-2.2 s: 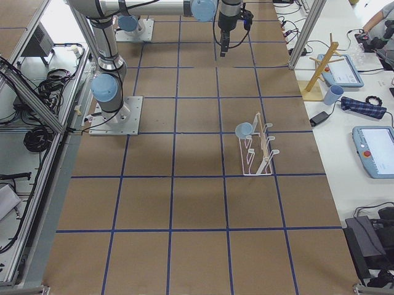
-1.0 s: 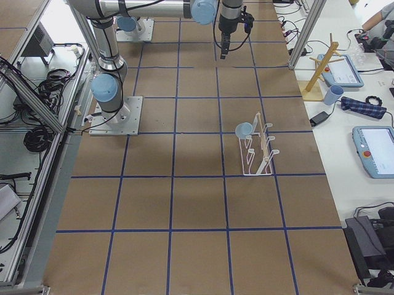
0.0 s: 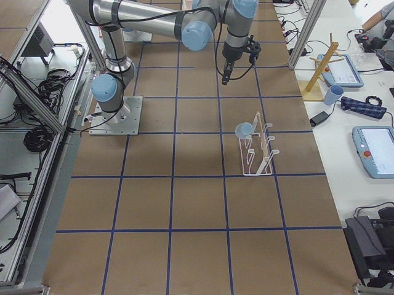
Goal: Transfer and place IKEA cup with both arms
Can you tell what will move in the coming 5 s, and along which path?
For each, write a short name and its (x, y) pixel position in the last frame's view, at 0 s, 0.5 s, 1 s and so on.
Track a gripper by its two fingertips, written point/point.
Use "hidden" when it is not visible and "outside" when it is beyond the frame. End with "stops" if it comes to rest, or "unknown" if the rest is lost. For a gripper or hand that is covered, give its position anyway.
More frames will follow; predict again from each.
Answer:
robot's right gripper: (228, 69)/(224, 84) (230, 88)/(227, 105) (235, 110)/(234, 128) (241, 118)/(240, 136) (243, 121)/(242, 139) (244, 118)/(242, 137) (245, 121)/(243, 139) (246, 121)/(244, 138) (246, 123)/(244, 136) (246, 123)/(244, 135) (245, 119)/(244, 132)

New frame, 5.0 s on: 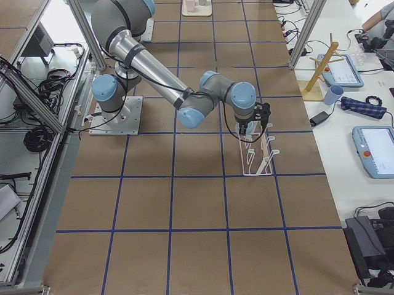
light blue cup: (244, 128) (240, 104) (237, 79) hidden hidden (204, 14) (204, 13) (203, 13) (203, 13) (203, 13) (207, 9)
robot's right gripper: (245, 119)/(244, 132) (239, 108)/(237, 121) (234, 78)/(235, 91) (231, 36)/(236, 48) (220, 20)/(227, 30) (205, 6)/(213, 16) outside/(211, 8) outside/(210, 6) outside/(210, 6) outside/(212, 7) outside/(213, 9)

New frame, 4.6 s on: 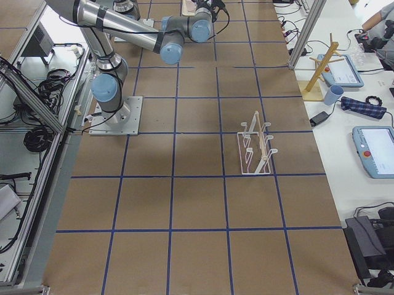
light blue cup: (203, 13) (207, 8) (211, 2) (214, 1) (214, 2) hidden hidden hidden hidden hidden hidden
robot's left gripper: outside outside outside outside outside outside outside outside outside (204, 1)/(204, 1) (205, 4)/(205, 4)
robot's right gripper: outside/(212, 8) outside/(213, 10) (205, 7)/(216, 23) (204, 32)/(214, 46) (206, 55)/(216, 67) (216, 52)/(220, 66) (217, 44)/(217, 57) stops

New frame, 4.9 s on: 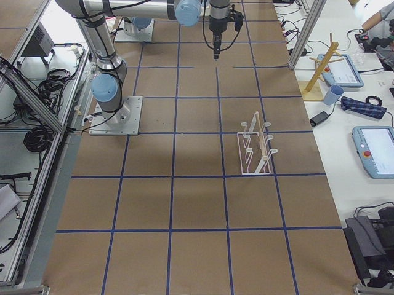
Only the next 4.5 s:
robot's left gripper: (205, 3)/(205, 3) (204, 5)/(204, 5) (203, 0)/(203, 5) outside outside outside outside stops
robot's right gripper: (216, 46)/(216, 59) (216, 45)/(216, 58) (217, 45)/(217, 58) (216, 45)/(216, 58) (217, 44)/(216, 57) (217, 44)/(217, 57) (217, 44)/(217, 57) (217, 44)/(217, 57) (217, 43)/(216, 56) (212, 36)/(212, 48)

